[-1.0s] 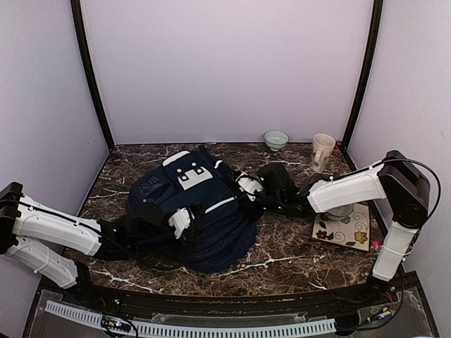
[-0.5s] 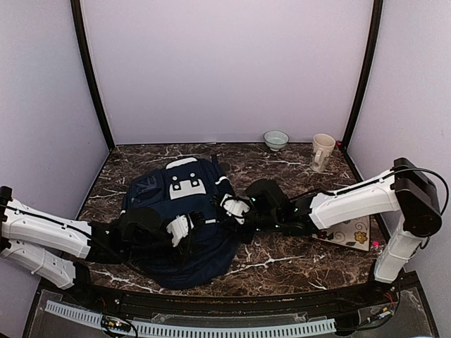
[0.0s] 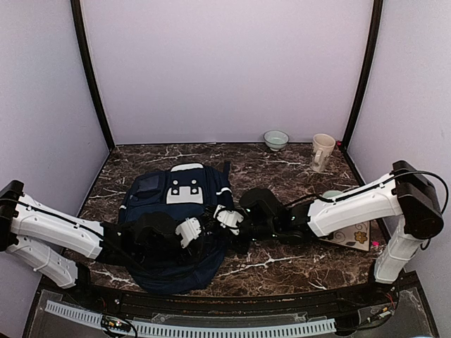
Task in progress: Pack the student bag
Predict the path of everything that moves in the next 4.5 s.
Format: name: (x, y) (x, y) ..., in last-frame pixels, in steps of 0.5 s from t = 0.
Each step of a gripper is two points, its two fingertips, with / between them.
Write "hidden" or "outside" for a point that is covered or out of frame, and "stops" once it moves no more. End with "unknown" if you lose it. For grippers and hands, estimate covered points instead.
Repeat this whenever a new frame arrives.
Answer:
robot's left gripper: (200, 229)/(208, 243) (201, 229)/(208, 241) (188, 210)/(203, 226) (116, 179)/(137, 181) (90, 183)/(108, 179) (94, 187)/(115, 186) (95, 178)/(114, 176) (94, 180)/(118, 179) stops
robot's right gripper: (217, 235)/(217, 235) (220, 233)/(223, 227) (243, 209)/(252, 201) (262, 201)/(277, 194) (288, 181)/(314, 180) (326, 168)/(352, 174) (334, 184)/(360, 185) (345, 175)/(370, 179) stops

